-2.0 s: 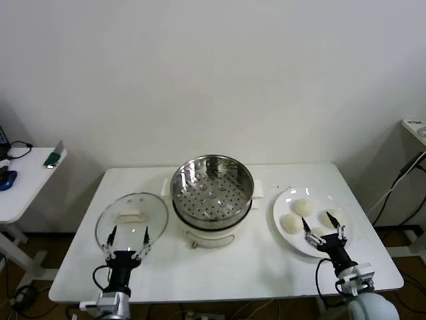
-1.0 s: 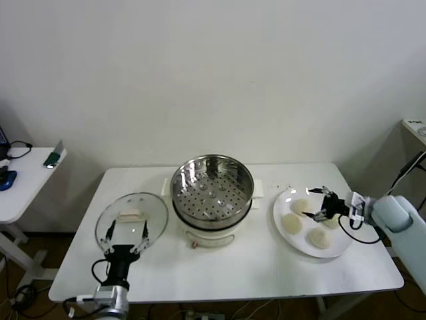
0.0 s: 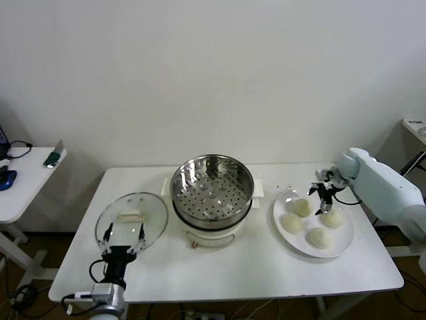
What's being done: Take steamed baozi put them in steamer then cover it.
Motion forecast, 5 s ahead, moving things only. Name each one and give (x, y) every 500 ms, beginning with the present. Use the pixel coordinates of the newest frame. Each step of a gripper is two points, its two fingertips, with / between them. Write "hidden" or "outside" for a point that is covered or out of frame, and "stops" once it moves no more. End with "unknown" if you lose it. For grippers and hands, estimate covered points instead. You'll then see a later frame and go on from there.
white baozi: (303, 207) (303, 207) (302, 204) (289, 183) (269, 158) (249, 165) (229, 173) (214, 179) stops
robot's left gripper: (111, 223)/(141, 223) (112, 223)/(141, 224) (113, 225)/(142, 225) (113, 227)/(142, 227) (114, 230)/(144, 230) (112, 231)/(141, 232) (109, 234)/(139, 234) (111, 237)/(140, 237) (112, 237)/(142, 237) (113, 234)/(142, 235) (109, 236)/(139, 238)
robot's right gripper: (310, 196)/(316, 216) (302, 198)/(309, 218) (303, 198)/(309, 213) (292, 174)/(300, 189) (248, 143)/(264, 155) (209, 152)/(230, 156) (202, 172)/(222, 172) (203, 178)/(226, 179) (208, 165)/(231, 168) (248, 150)/(267, 166) (295, 180)/(303, 201)

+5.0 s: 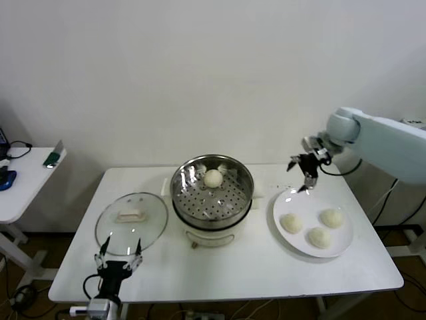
white baozi: (292, 223) (292, 223) (292, 223) (292, 223) (292, 222) (288, 208) (263, 169) (227, 160) (201, 185) (196, 197) (196, 198)
robot's left gripper: (109, 236)/(139, 238) (110, 240)/(139, 242) (107, 243)/(137, 244) (108, 243)/(137, 244) (108, 244)/(137, 246) (108, 244)/(138, 245) (114, 241)/(144, 243) stops
robot's right gripper: (295, 180)/(303, 201) (298, 206)/(305, 228) (294, 214)/(300, 235) (291, 214)/(298, 234) (292, 216)/(298, 233) (293, 198)/(298, 216) (268, 153)/(273, 171) (223, 155)/(227, 173) (201, 182)/(206, 199) (197, 188)/(202, 208) (215, 169)/(221, 189)

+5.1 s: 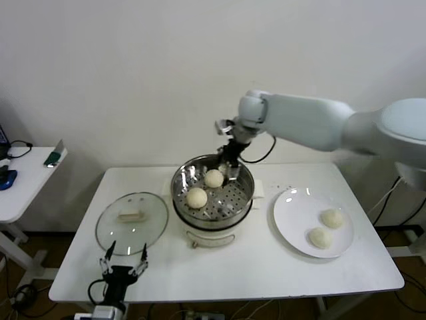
white baozi: (320, 237) (320, 237) (320, 237) (320, 237) (318, 231) (313, 221) (290, 181) (244, 169) (222, 198) (218, 208) (218, 208)
robot's left gripper: (115, 240)/(144, 243) (119, 238)/(149, 240) (115, 241)/(146, 244) (116, 243)/(146, 246) (115, 244)/(145, 247) (116, 245)/(146, 248) (118, 244)/(148, 246) (121, 240)/(150, 243) (118, 242)/(148, 245) (118, 245)/(147, 248) (119, 248)/(148, 251)
robot's right gripper: (225, 164)/(231, 185) (288, 186)/(297, 209) (317, 216)/(327, 239) (320, 227)/(329, 250) (318, 229)/(326, 249) (312, 219)/(322, 237) (283, 174)/(302, 185) (234, 170)/(256, 173) (213, 200)/(235, 198) (208, 211)/(233, 208) (212, 193)/(238, 194)

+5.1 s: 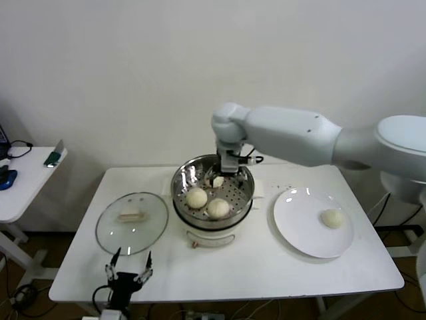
white baozi: (331, 218) (331, 218) (331, 218) (331, 218) (331, 218) (330, 217) (306, 186) (271, 173) (235, 167) (232, 186) (233, 189)
robot's right gripper: (216, 186)/(242, 189) (269, 164)/(286, 183) (316, 191)/(325, 213) (332, 207)/(341, 228) (331, 210)/(340, 231) (331, 211)/(338, 228) (308, 181)/(312, 198) (268, 152)/(271, 170) (238, 160)/(241, 177) (235, 178)/(239, 195) (236, 181)/(240, 200)

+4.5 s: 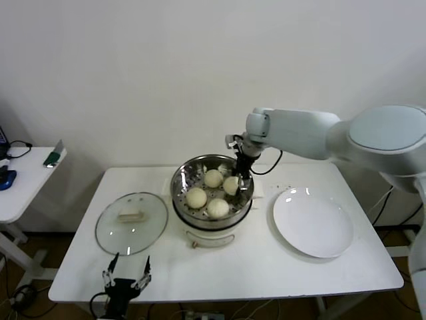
robot's left gripper: (118, 252)/(148, 255) (119, 251)/(149, 254) (119, 254)/(149, 257) (118, 250)/(148, 254) (115, 247)/(145, 250) (107, 241)/(138, 245) (102, 230)/(130, 240) (114, 216)/(129, 231) (128, 206)/(134, 221) (130, 201)/(132, 216) (130, 195)/(132, 210)
robot's right gripper: (235, 178)/(239, 195) (236, 181)/(240, 200) (236, 177)/(241, 197) (234, 158)/(239, 179) (242, 145)/(237, 168) (268, 142)/(253, 160) (297, 160)/(276, 172) (321, 186)/(299, 193) (326, 197)/(303, 203) (325, 198)/(302, 205) (324, 200)/(301, 207)

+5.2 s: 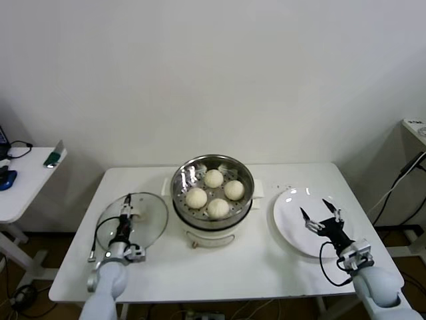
glass lid with cream handle: (132, 224) (132, 223) (125, 217) (114, 207) (102, 196) (148, 187) (180, 183) (194, 184) (208, 186) (212, 187) (212, 187)
robot's left gripper: (130, 194)/(132, 208) (133, 198)/(134, 204) (128, 197)/(129, 198) (104, 190)/(105, 191) (98, 172)/(99, 173) (147, 161)/(147, 163) (190, 155)/(190, 157) (212, 159)/(212, 161) (214, 162)/(214, 163) stops
robot's right gripper: (324, 201)/(301, 208) (320, 199)/(298, 207) (320, 192)/(299, 201) (322, 193)/(300, 201) (317, 191)/(295, 199) (312, 190)/(291, 198) (318, 191)/(297, 199) stops

